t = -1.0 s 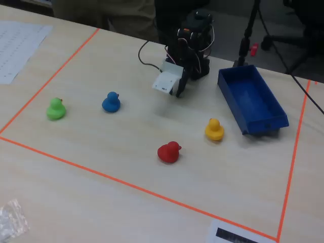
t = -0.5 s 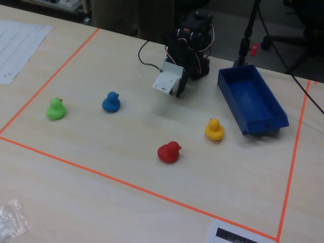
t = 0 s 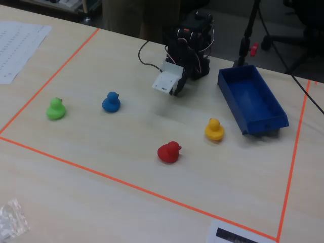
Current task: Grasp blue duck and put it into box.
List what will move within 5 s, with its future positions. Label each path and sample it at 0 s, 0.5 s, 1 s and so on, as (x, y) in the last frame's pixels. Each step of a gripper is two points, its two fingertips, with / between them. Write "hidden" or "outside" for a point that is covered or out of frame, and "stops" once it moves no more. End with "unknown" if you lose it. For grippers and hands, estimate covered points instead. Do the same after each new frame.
blue rubber duck: (111, 103) (111, 103) (111, 103) (111, 103) hidden hidden hidden hidden (240, 80) stops
black robot gripper: (171, 95)/(175, 96) (137, 77)/(153, 87) (125, 88)/(138, 97) (112, 98)/(123, 107) (146, 96)/(155, 103) (210, 86)/(220, 89) (237, 82)/(247, 83) (234, 80)/(250, 79) (204, 89)/(214, 89) (169, 96)/(174, 97) (166, 95)/(170, 96)

